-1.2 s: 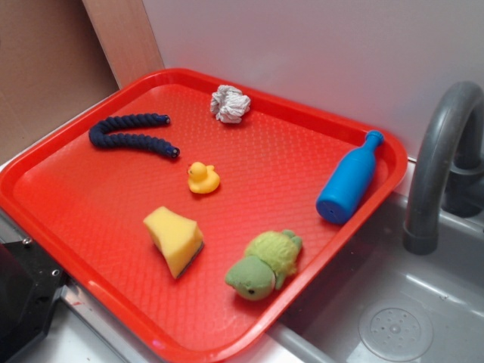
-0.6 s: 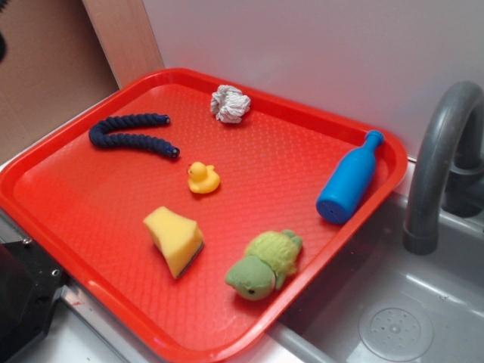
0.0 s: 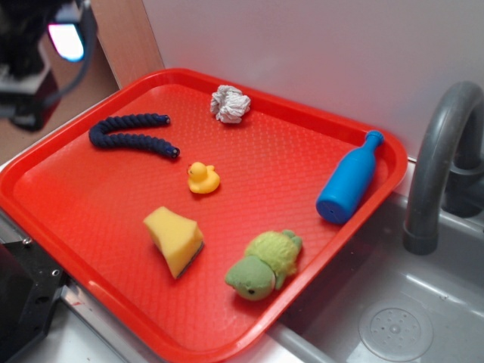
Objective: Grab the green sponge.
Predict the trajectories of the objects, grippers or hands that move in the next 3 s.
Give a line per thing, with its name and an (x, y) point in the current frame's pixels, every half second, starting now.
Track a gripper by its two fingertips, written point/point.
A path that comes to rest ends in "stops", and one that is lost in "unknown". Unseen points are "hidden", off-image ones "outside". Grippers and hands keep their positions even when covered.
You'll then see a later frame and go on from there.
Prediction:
yellow sponge with dark green backing: (175, 240) (175, 240) (175, 240) (175, 240) (175, 241) (135, 116) (112, 41)
robot's right gripper: (86, 56)/(57, 108) (177, 143)/(133, 196) (201, 202)/(158, 245) (193, 223)/(158, 254) (184, 236)/(165, 260) (159, 115)/(157, 132) (82, 10)/(92, 15)

